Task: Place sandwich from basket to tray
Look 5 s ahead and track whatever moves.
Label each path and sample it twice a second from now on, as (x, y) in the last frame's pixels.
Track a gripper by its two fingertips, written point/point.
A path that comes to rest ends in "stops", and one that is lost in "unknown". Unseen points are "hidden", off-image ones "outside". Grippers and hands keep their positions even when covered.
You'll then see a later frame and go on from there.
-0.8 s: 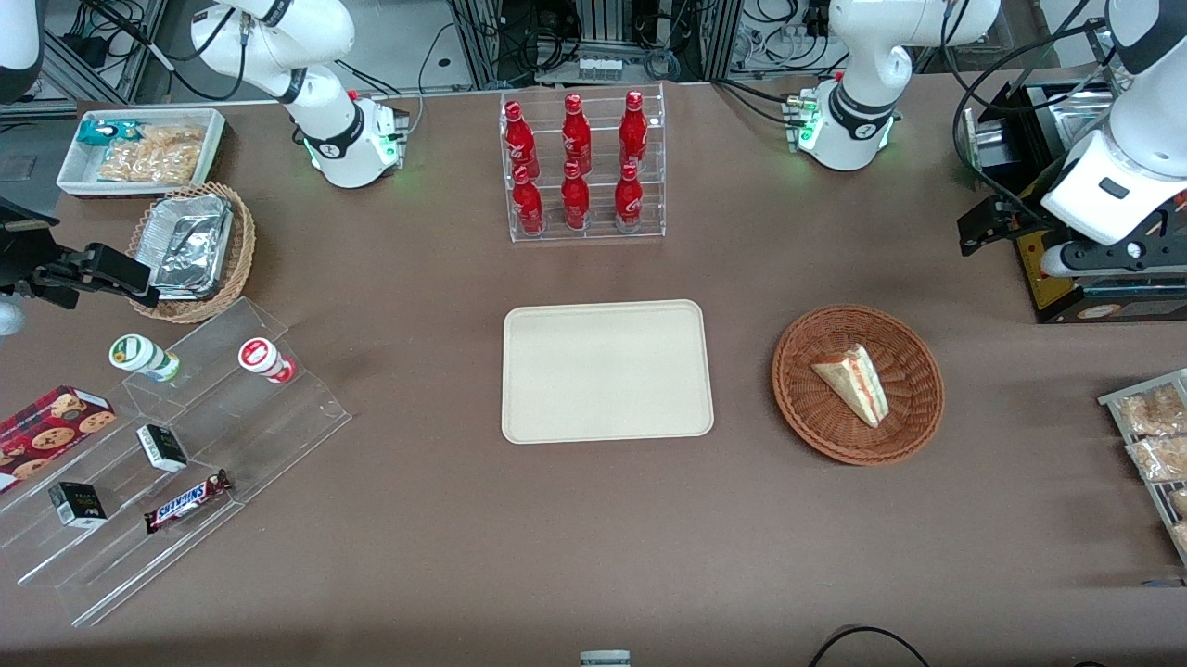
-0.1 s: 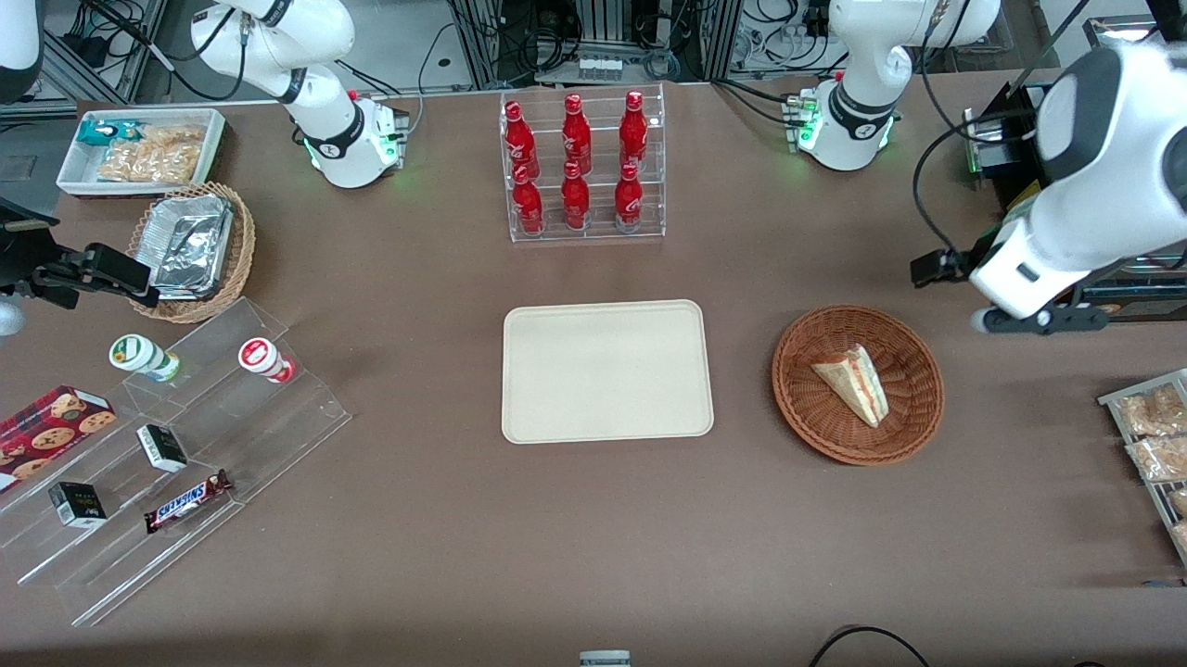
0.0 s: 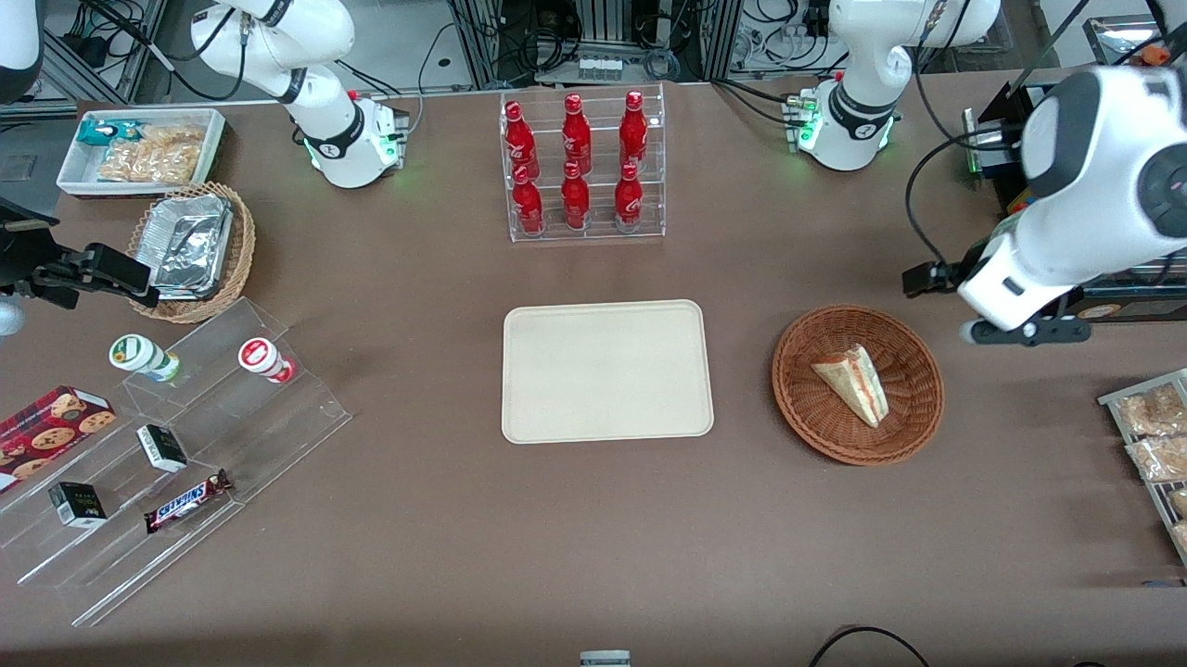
wrapped triangular sandwich: (855, 384) (855, 384) (855, 384) (855, 384) (855, 384) (850, 386) (797, 387) (704, 382) (637, 372) (615, 367) (614, 367)
gripper: (910, 292)/(975, 290) (866, 333)/(921, 332) (849, 353)/(894, 333) (838, 377)/(869, 344) (835, 386)/(860, 351) (841, 375)/(849, 366) (809, 362)/(818, 359) (696, 359)/(704, 358) (625, 338)/(632, 337) (610, 344)/(617, 343) (595, 349)/(623, 343)

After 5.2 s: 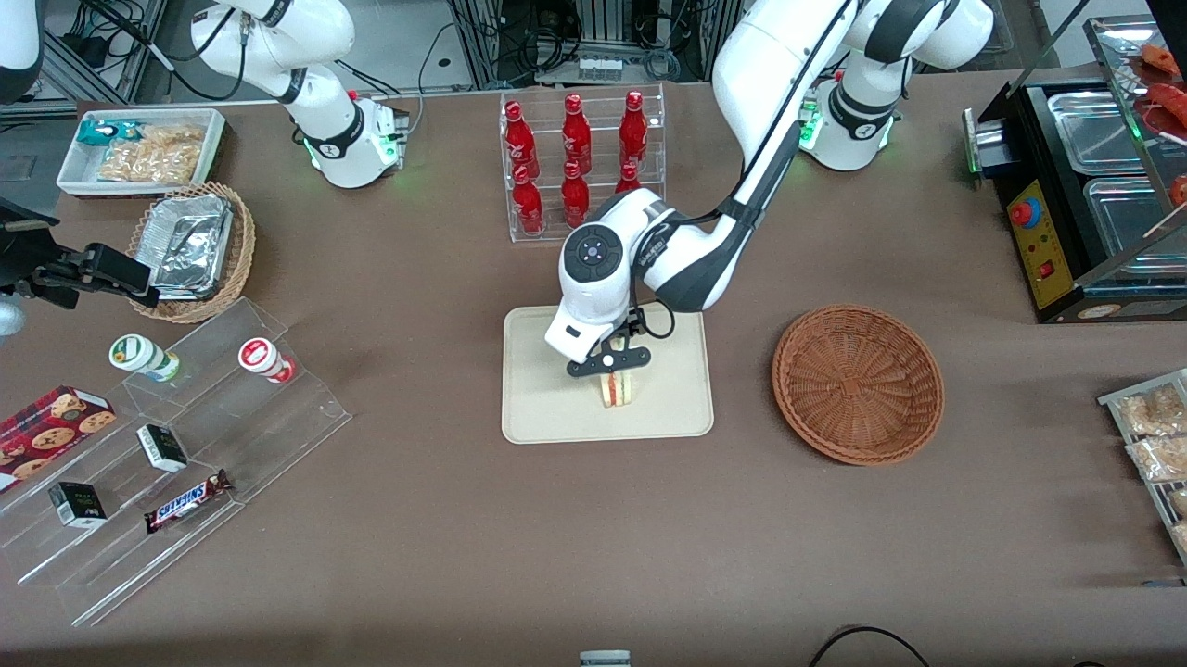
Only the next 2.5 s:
gripper: (580, 349)/(623, 340) (619, 343)/(674, 329) (703, 360)/(759, 344) (797, 324)/(859, 316) (908, 276)/(977, 280) (966, 278)/(1043, 281)

